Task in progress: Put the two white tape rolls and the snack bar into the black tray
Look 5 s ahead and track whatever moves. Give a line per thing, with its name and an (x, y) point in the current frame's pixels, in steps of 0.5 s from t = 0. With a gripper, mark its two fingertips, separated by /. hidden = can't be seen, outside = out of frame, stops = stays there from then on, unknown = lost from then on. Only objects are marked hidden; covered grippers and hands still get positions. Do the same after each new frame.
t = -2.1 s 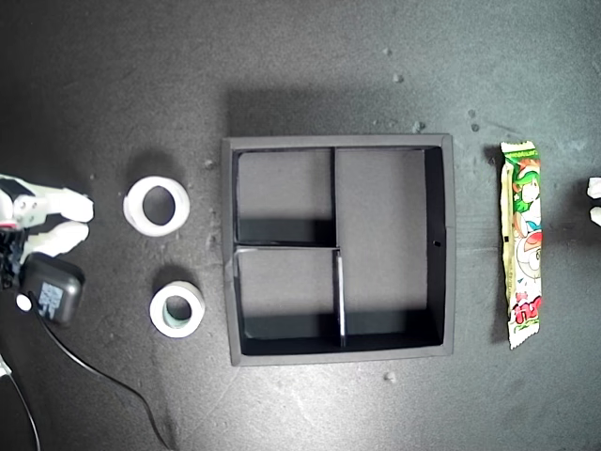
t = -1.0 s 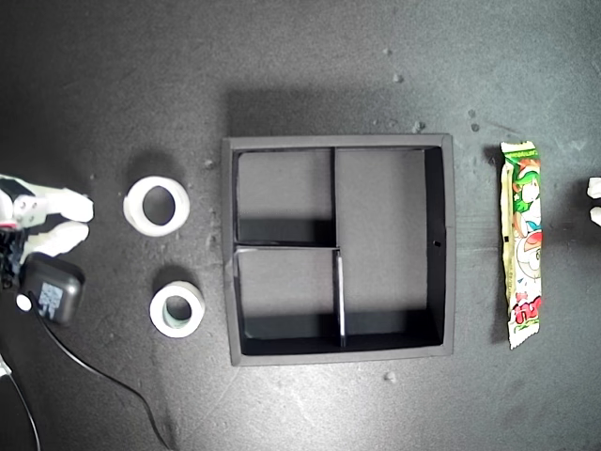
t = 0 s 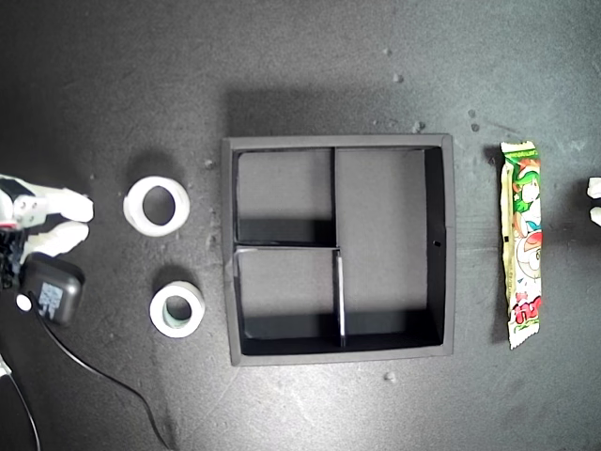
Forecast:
wide white tape roll: (157, 206) (157, 206) (157, 206) (157, 206) (157, 206) (157, 206) (157, 206) (148, 200) (140, 195) (234, 206) (271, 209)
colorful wrapped snack bar: (521, 244) (521, 244) (521, 244) (521, 244) (521, 244) (521, 244) (521, 244) (525, 245) (530, 246) (553, 269) (495, 312)
left gripper: (91, 210)/(86, 230) (93, 207)/(90, 226) (96, 204)/(94, 222) (102, 201)/(100, 222) (125, 203)/(114, 236) (146, 205)/(127, 248) (161, 209)/(135, 249) (153, 204)/(130, 234) (144, 200)/(125, 220) (244, 220)/(224, 235) (283, 222)/(265, 237)
right gripper: (590, 188)/(592, 215) (589, 186)/(591, 208) (589, 183)/(590, 202) (577, 178)/(581, 196) (519, 161)/(544, 194) (478, 162)/(522, 203) (501, 235)/(561, 257) (501, 237)/(548, 255) (500, 239)/(535, 252) (523, 264)/(553, 273) (456, 318)/(493, 320)

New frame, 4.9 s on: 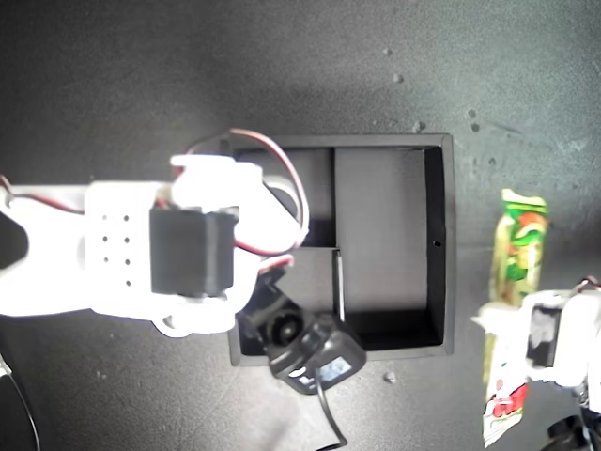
small white tape roll: (177, 309) (177, 309) (177, 309) (177, 309) (177, 309) (177, 309) (178, 309) (177, 308) (186, 306) (257, 307) hidden
colorful wrapped snack bar: (513, 315) (424, 300) (388, 278) (398, 261) stops
left gripper: (282, 223)/(264, 238) (288, 218)/(269, 235) (272, 191)/(233, 235) (179, 164)/(136, 226) (153, 307)/(123, 344) (170, 312)/(139, 343) (185, 314)/(155, 340) (186, 309)/(167, 330) (194, 308)/(179, 327) (265, 309)/(250, 329) (306, 299)/(274, 338)
right gripper: (473, 319)/(510, 322) (385, 312)/(423, 313) (374, 283)/(447, 298) (457, 243)/(541, 268) outside outside (578, 200)/(579, 217) (578, 198)/(579, 215) (590, 195)/(591, 212) stops

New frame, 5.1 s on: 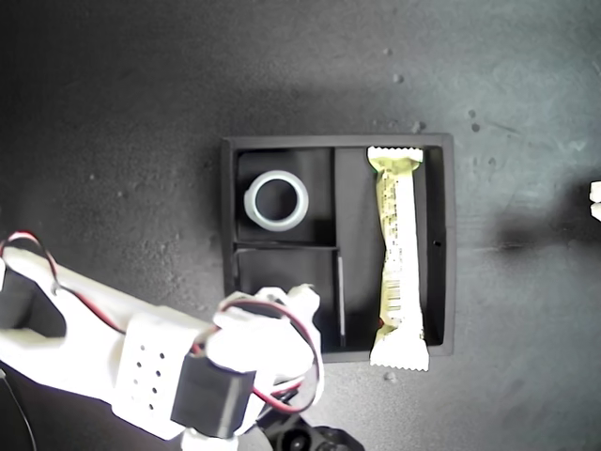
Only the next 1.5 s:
left gripper: (311, 296)/(272, 341) (115, 231)/(104, 254) (95, 203)/(90, 222) (100, 199)/(97, 218)

